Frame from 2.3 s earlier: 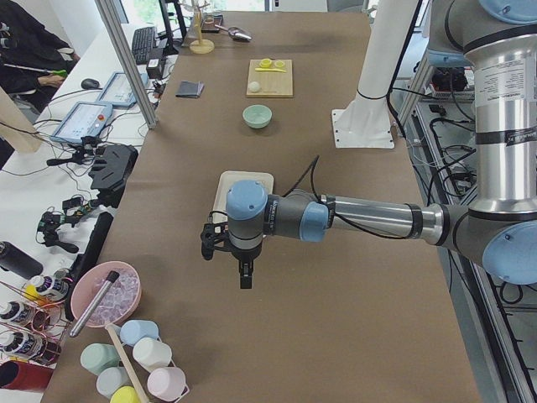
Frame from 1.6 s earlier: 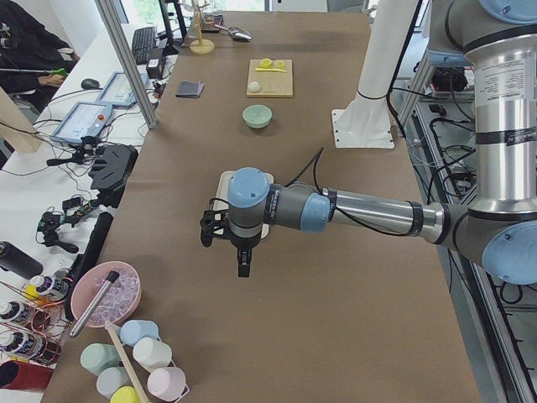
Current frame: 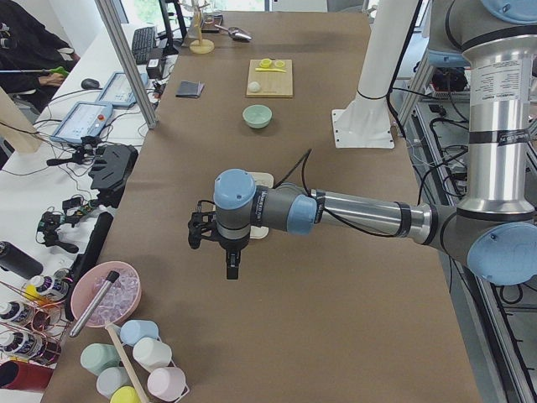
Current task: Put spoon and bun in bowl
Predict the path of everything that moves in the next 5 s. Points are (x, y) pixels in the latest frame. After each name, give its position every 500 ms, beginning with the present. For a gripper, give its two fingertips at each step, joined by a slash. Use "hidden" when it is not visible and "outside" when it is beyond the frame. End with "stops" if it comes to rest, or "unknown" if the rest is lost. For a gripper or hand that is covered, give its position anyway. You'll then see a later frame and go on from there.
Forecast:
left gripper: (232, 280)/(232, 276) (234, 281)/(234, 277) (235, 282)/(235, 278) (230, 273)/(230, 269) (222, 260)/(222, 256) (214, 239)/(214, 236) (213, 213)/(214, 210) (228, 194)/(229, 191) (239, 184)/(240, 181) (244, 188)/(244, 184) (248, 192)/(249, 187)

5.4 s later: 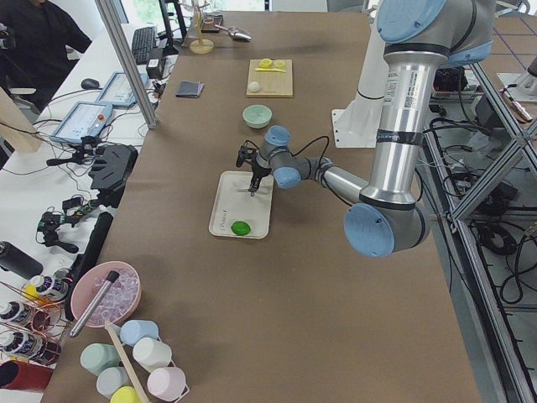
white spoon: (251, 190) (250, 176) (249, 163) (248, 148) (249, 122) (255, 117) (261, 113) (268, 109) stops
left gripper: (252, 195)/(253, 189) (253, 181)/(253, 176) (253, 168)/(254, 163) (254, 151)/(254, 148) (255, 124)/(255, 121) (261, 120)/(261, 116) (267, 115)/(267, 112) (273, 111)/(273, 108) (274, 111)/(274, 108) (271, 113)/(271, 110) (256, 119)/(257, 116)
right gripper: outside outside outside (257, 27)/(257, 24) (256, 60)/(256, 57) (255, 68)/(255, 65) (253, 77)/(253, 73) (252, 85)/(252, 81) stops

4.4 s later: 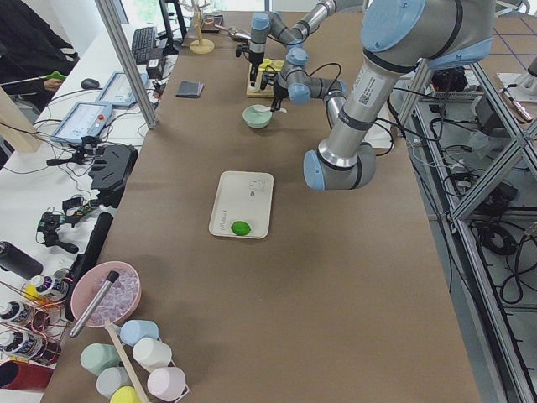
round white bun: (254, 86) hidden hidden hidden hidden hidden (254, 118) stops
left gripper: (274, 112)/(274, 108) (260, 117)/(260, 114) (245, 123)/(245, 120) (230, 130)/(230, 127) (213, 141)/(214, 139) (190, 168)/(190, 164) (164, 211)/(160, 205) (180, 246)/(178, 241) (197, 282)/(197, 278) (208, 292)/(208, 288) (217, 295)/(218, 291)
right gripper: (253, 87)/(253, 84) (250, 86)/(250, 83) (248, 86)/(248, 82) (247, 86)/(247, 82) (251, 92)/(251, 88) (253, 86)/(253, 83) (251, 68)/(251, 64) (253, 42)/(253, 39) (255, 17)/(255, 15) outside outside

